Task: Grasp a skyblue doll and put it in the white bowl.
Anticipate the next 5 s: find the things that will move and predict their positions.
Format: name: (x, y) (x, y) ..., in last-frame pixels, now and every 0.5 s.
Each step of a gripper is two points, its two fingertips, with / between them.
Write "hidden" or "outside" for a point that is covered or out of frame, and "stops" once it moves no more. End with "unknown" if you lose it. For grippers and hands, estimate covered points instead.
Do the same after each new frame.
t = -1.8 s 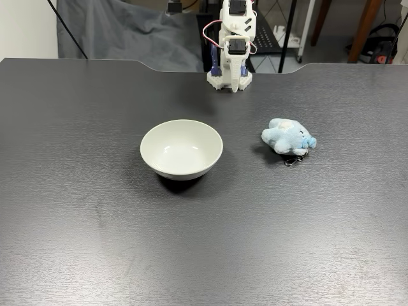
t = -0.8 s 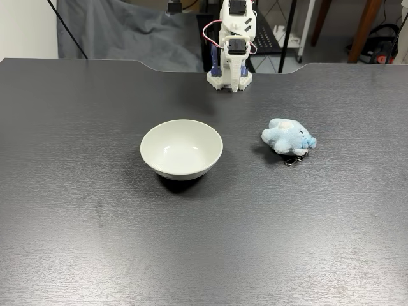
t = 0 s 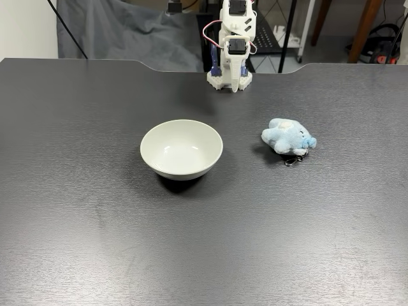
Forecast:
gripper: (234, 93)/(234, 93) (234, 93)/(234, 93) (234, 93)/(234, 93) (235, 87)/(235, 87) outside outside outside (322, 92)/(322, 92) (298, 98)/(298, 98) (287, 95)/(295, 99) (281, 80)/(319, 104)

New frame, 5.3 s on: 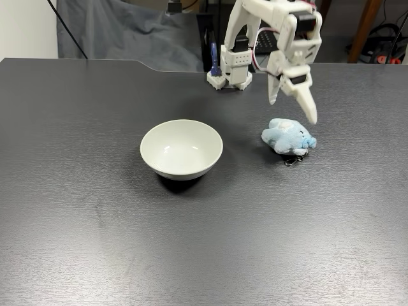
sky-blue plush doll: (288, 137) (288, 137) (288, 137) (288, 137) (287, 137) (283, 134) (280, 128) (279, 121) (287, 93) (255, 82) (213, 80)
gripper: (275, 99)/(307, 135) (271, 107)/(305, 144) (272, 108)/(312, 141) (274, 117)/(314, 151) (268, 122)/(305, 159) (262, 126)/(296, 164) (261, 132)/(273, 144) (263, 130)/(268, 136) (275, 104)/(283, 108) (234, 96)/(238, 99) (200, 88)/(201, 89)

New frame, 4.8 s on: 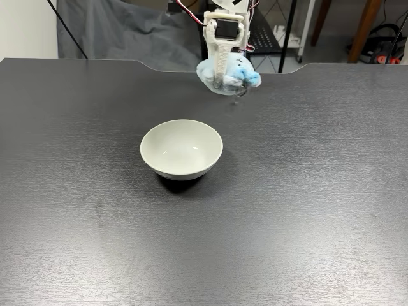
sky-blue plush doll: (227, 75) (191, 89) (186, 106) (180, 123) (177, 133) (173, 155) stops
gripper: (214, 87)/(217, 89) (177, 99)/(177, 101) (169, 126)/(168, 129) (163, 140)/(162, 143) (164, 141)/(162, 144) (163, 135)/(155, 153) (153, 100)/(146, 93) outside outside outside (245, 53)/(245, 53)

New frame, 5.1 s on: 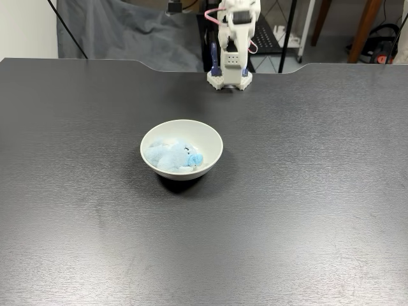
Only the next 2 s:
gripper: (243, 69)/(243, 69) (239, 96)/(239, 96) stops

